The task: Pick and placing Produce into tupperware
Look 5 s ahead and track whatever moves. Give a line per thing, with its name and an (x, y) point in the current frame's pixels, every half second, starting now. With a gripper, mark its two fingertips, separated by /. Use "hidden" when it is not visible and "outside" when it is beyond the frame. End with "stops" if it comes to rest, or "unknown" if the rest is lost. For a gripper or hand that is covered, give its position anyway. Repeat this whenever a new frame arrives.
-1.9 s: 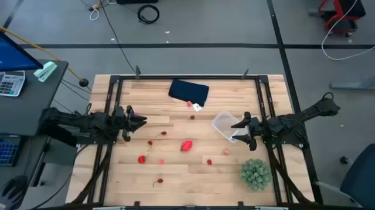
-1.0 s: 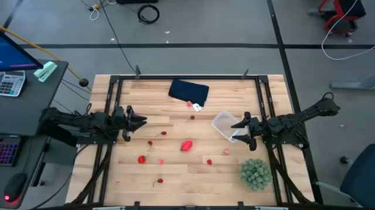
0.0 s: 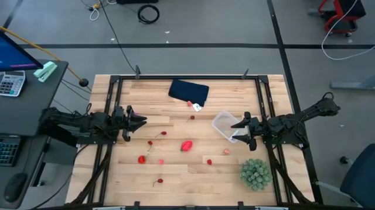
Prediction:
dark red cherry: (163, 133) (163, 133) (163, 133) (163, 133) (163, 133) (163, 133) (163, 133) (163, 133) (163, 133) (168, 129) (205, 113)
robot's left gripper: (147, 119)/(147, 122) (147, 119)/(147, 122) (148, 122)/(149, 126) (148, 122)/(149, 126) (145, 112)/(145, 115) (139, 119)/(141, 123) (151, 138)/(152, 142) (157, 131)/(159, 134) (157, 132)/(159, 135) (166, 130)/(166, 130) (203, 114)/(203, 114)
robot's right gripper: (232, 137)/(231, 128) (232, 137)/(231, 127) (232, 137)/(231, 128) (232, 137)/(231, 128) (232, 137)/(231, 128) (231, 133)/(231, 124) (231, 133)/(231, 123) (232, 132)/(231, 121) (231, 132)/(232, 120) (231, 132)/(232, 120) (231, 124)/(234, 113)

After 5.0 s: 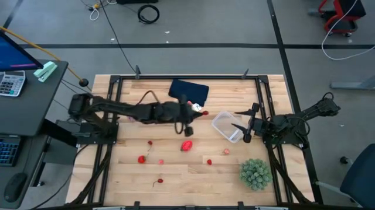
dark red cherry: (205, 113) (223, 119) (227, 119) (225, 119) (224, 120) hidden hidden (224, 121) stops
robot's left gripper: (203, 114)/(203, 114) (223, 120)/(223, 120) (223, 120)/(223, 120) (221, 120)/(222, 122) (214, 106)/(215, 110) (182, 75)/(183, 78) (173, 73)/(174, 76) (173, 78)/(174, 80) stops
robot's right gripper: (231, 124)/(234, 113) (231, 123)/(234, 113) (231, 124)/(234, 113) (231, 125)/(233, 114) (231, 127)/(233, 116) (227, 123)/(229, 113) (208, 121)/(209, 111) (192, 129)/(190, 120) (189, 126)/(188, 118) (189, 125)/(189, 120) (192, 109)/(192, 109)

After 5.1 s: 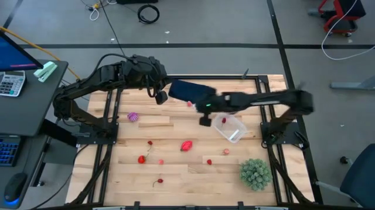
robot's right gripper: (198, 107)/(198, 106) (222, 115)/(222, 115) (225, 120)/(225, 120) (223, 121)/(223, 121) (219, 123)/(221, 119) (202, 114)/(204, 109) (190, 109)/(192, 102) (187, 108)/(189, 103) (190, 105)/(191, 103) (209, 120)/(210, 117) (230, 131)/(232, 128)

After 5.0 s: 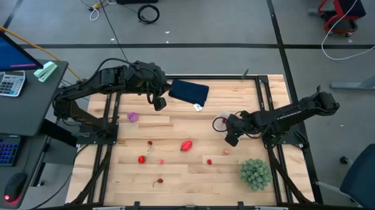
pink cherry: (226, 152) (226, 152) hidden hidden hidden hidden hidden hidden hidden hidden (229, 130)
robot's right gripper: (230, 131)/(232, 127) (225, 133)/(228, 127) (226, 163)/(225, 157) (226, 162)/(224, 155) (227, 157)/(224, 149) (227, 156)/(225, 149) (221, 150)/(221, 146) (231, 128)/(232, 124) (230, 133)/(231, 127) (217, 140)/(217, 133) (212, 167)/(209, 160)

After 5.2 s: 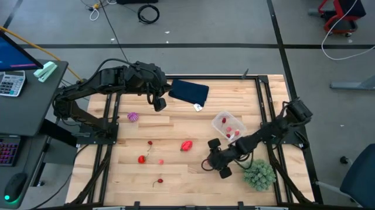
red cherry: (209, 162) hidden hidden hidden hidden hidden hidden (231, 132) stops
robot's left gripper: (171, 87)/(172, 88) (172, 87)/(172, 88) (172, 87)/(172, 88) (171, 87)/(172, 88) (171, 87)/(172, 88) (171, 87)/(172, 88) (171, 97)/(172, 98) (146, 107)/(147, 107) (126, 101)/(128, 103) (133, 106)/(136, 108) (134, 107)/(139, 110)
robot's right gripper: (211, 166)/(208, 158) (210, 166)/(208, 158) (209, 161)/(208, 157) (220, 129)/(220, 124) (230, 127)/(232, 122) (227, 129)/(228, 123) (213, 120)/(216, 113) stops

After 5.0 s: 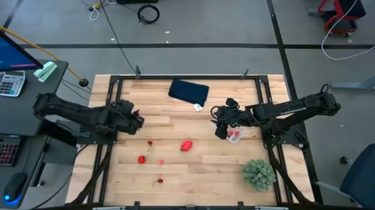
dark red cherry: (150, 143) (150, 143) (150, 143) (150, 143) (150, 143) hidden hidden hidden (150, 143) (156, 138) (165, 131)
robot's left gripper: (134, 107)/(139, 110) (134, 109)/(141, 112) (131, 112)/(139, 115) (132, 116)/(139, 120) (132, 120)/(137, 125) (149, 121)/(154, 126) (150, 136)/(154, 141) (149, 140)/(153, 145) (147, 141)/(150, 144) (153, 139)/(155, 141) (170, 118)/(171, 119)
robot's right gripper: (211, 121)/(214, 114) (211, 121)/(214, 114) (211, 121)/(213, 114) (210, 121)/(213, 114) (210, 121)/(213, 114) (209, 120)/(211, 113) (209, 120)/(211, 113) (209, 120)/(211, 113) (209, 120)/(211, 113) (209, 120)/(212, 113) (228, 124)/(231, 118)

